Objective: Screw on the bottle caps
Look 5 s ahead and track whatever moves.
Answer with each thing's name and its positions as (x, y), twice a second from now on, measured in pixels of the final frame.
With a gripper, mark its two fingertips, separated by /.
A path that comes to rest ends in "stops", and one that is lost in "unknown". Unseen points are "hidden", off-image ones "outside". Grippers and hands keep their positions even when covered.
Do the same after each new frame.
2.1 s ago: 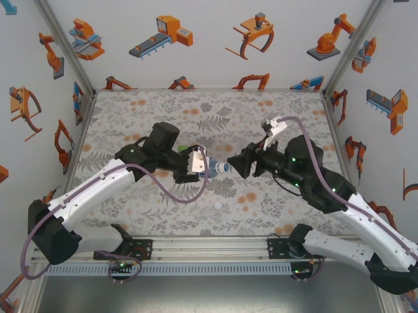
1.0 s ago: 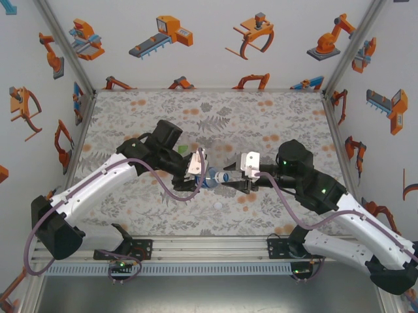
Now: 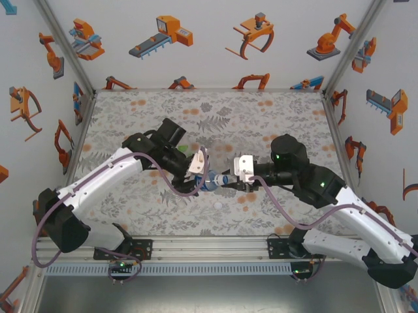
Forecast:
blue-label water bottle: (206, 179) (203, 177) (203, 174) (204, 171) (205, 169) (206, 168) (206, 169) (207, 173) (207, 176) (206, 176) (207, 170)
blue and white bottle cap: (223, 180) (220, 175) (218, 171) (219, 167) (221, 165) (224, 166) (226, 167) (226, 173) (226, 176) (226, 176) (225, 169)
robot's left gripper: (211, 178)/(205, 192) (209, 173)/(205, 187) (205, 168)/(204, 183) (204, 164)/(204, 179) (204, 162)/(204, 177) (209, 162)/(209, 177) (210, 163)/(209, 179) (211, 171)/(208, 186) (212, 172)/(208, 187) (212, 172)/(208, 188) (212, 165)/(210, 181)
robot's right gripper: (218, 184)/(218, 173) (217, 169)/(221, 162) (225, 158)/(230, 161) (227, 153)/(231, 158) (227, 151)/(231, 157) (226, 150)/(233, 157) (232, 141)/(244, 140) (226, 179)/(229, 159) (222, 183)/(223, 167) (222, 178)/(222, 169) (227, 157)/(231, 156)

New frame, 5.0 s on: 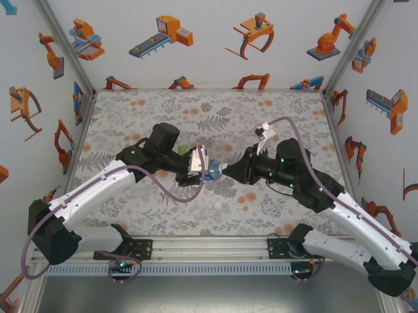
blue-label water bottle: (207, 170) (207, 166) (207, 170) (207, 174) (206, 177) (206, 178) (205, 170) stops
robot's left gripper: (212, 165)/(210, 181) (212, 162)/(211, 177) (215, 165)/(213, 181) (212, 171)/(209, 186) (210, 174)/(207, 189) (210, 175)/(207, 190) (210, 165)/(208, 181) (211, 162)/(210, 177) (214, 164)/(212, 180) (212, 169)/(210, 185) (213, 172)/(210, 188)
robot's right gripper: (227, 158)/(230, 156) (232, 151)/(237, 155) (234, 140)/(245, 141) (224, 168)/(229, 150) (221, 182)/(221, 167) (221, 178)/(221, 168) (225, 154)/(231, 153) (231, 148)/(238, 153) (234, 142)/(245, 135) (224, 174)/(226, 157) (224, 179)/(224, 168)

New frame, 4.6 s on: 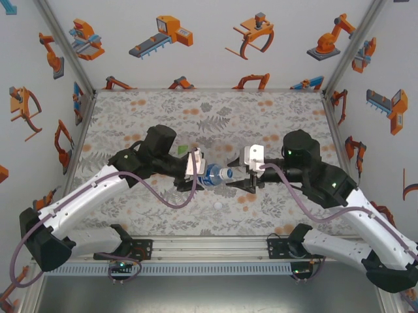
robot's left gripper: (212, 170)/(210, 186) (213, 172)/(210, 188) (212, 165)/(211, 181) (212, 160)/(212, 176) (213, 162)/(212, 178) (211, 166)/(209, 182) (211, 169)/(209, 186) (209, 170)/(207, 186) (208, 163)/(208, 178) (214, 165)/(213, 181) (212, 174)/(209, 190)
robot's right gripper: (223, 180)/(224, 164) (224, 179)/(224, 168) (228, 156)/(233, 154) (235, 149)/(239, 153) (242, 144)/(251, 141) (226, 171)/(230, 156) (223, 178)/(224, 163) (223, 165)/(223, 164) (231, 152)/(234, 155) (231, 149)/(243, 143) (223, 182)/(224, 163)

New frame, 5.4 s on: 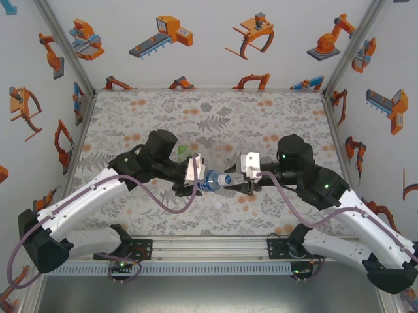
blue-label water bottle: (206, 180) (206, 177) (210, 169) (211, 169) (209, 175) (208, 176) (208, 175) (209, 173) (213, 169) (215, 166) (216, 164)
blue and white bottle cap: (226, 179) (225, 176) (226, 167) hidden (228, 175) (227, 175) (226, 173) (225, 173) hidden hidden hidden
robot's left gripper: (211, 176)/(208, 191) (211, 173)/(208, 189) (212, 163)/(212, 178) (216, 165)/(215, 181) (214, 169)/(212, 185) (214, 174)/(211, 190) (213, 175)/(210, 191) (214, 168)/(213, 184) (215, 163)/(215, 178) (217, 160)/(218, 175) (218, 158)/(219, 173)
robot's right gripper: (222, 185)/(221, 170) (221, 172)/(224, 164) (232, 152)/(237, 156) (225, 148)/(234, 144) (221, 182)/(223, 165) (224, 184)/(225, 170) (222, 180)/(223, 170) (228, 156)/(234, 156) (236, 149)/(240, 154) stops

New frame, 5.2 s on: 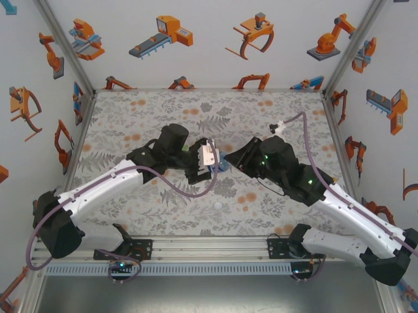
blue-label water bottle: (216, 164) (240, 145) (248, 130) (247, 129) stops
clear plastic bottle: (218, 156) (218, 156) (218, 156) (218, 156) (218, 156) (218, 156) (218, 156) (218, 156) (218, 156) (217, 154) (211, 135)
robot's left gripper: (217, 155)/(218, 174) (197, 139)/(204, 165) (168, 130)/(186, 150) (166, 136)/(183, 154) (167, 136)/(183, 154) (185, 134)/(200, 143) (207, 140)/(225, 142) (213, 149)/(232, 148) (213, 152)/(229, 151) (212, 152)/(225, 152) (206, 133)/(219, 135)
robot's right gripper: (235, 147)/(241, 151) (251, 127)/(259, 130) (248, 111)/(256, 111) (243, 108)/(250, 108) (242, 109)/(251, 108) (248, 103)/(259, 103) (257, 114)/(268, 116) (258, 113)/(269, 115) (257, 114)/(268, 115) (256, 114)/(267, 115) (251, 109)/(261, 110)

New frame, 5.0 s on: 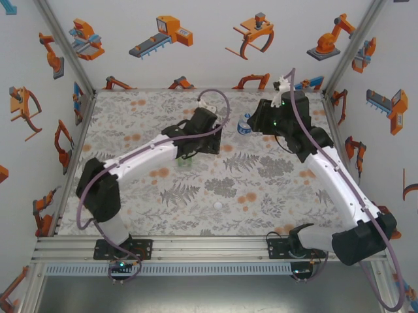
clear plastic bottle: (212, 136) (209, 127) (210, 128) (211, 131) (212, 134) (212, 133) (213, 133) (206, 129) (184, 129) (174, 134) (170, 139)
robot's left gripper: (207, 135)/(220, 137) (207, 122)/(216, 128) (211, 123)/(216, 134) (211, 126)/(216, 139) (207, 129)/(211, 150) (213, 133)/(215, 150) (216, 135)/(218, 150) (212, 133)/(215, 147) (185, 128)/(192, 141) (168, 131)/(177, 143) (170, 135)/(178, 148)
robot's right gripper: (252, 109)/(262, 110) (231, 114)/(241, 111) (212, 120)/(222, 112) (209, 118)/(216, 112) (210, 124)/(215, 115) (212, 121)/(216, 113) (213, 121)/(218, 113) (217, 122)/(225, 113) (217, 130)/(228, 124) (207, 172)/(219, 169) (211, 192)/(221, 191)

